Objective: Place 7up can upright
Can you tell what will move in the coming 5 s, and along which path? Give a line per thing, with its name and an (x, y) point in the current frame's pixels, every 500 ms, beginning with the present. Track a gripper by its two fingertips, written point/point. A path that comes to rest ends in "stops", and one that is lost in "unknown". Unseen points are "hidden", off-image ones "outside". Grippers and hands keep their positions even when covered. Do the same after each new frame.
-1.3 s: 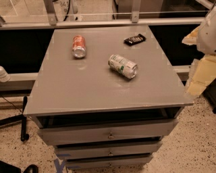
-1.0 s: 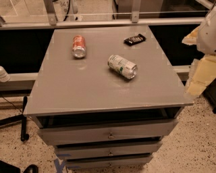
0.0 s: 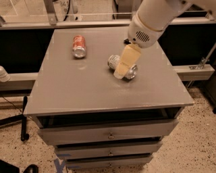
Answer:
white and green 7up can: (123, 67) (123, 67) (123, 67) (123, 67) (127, 65) (127, 56) (129, 46) (133, 47) (137, 50) (139, 56) (139, 65)
robot gripper with yellow fingers: (117, 77)/(128, 55) (108, 73)/(120, 54) (99, 69)/(113, 53) (104, 72)/(117, 56) (113, 69)/(122, 58) (113, 57)/(121, 47) (114, 45)/(121, 33) (121, 44)/(130, 32) (129, 46)/(137, 34) (134, 53)/(141, 42) (135, 62)/(142, 51)

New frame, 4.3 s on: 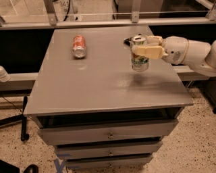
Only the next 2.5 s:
white and green 7up can: (139, 53) (139, 62) (140, 65) stops
robot gripper with yellow fingers: (133, 50)/(141, 39) (134, 59)/(142, 48) (135, 64)/(143, 52) (136, 65)/(144, 53) (136, 65)/(145, 54) (164, 76)/(169, 41)

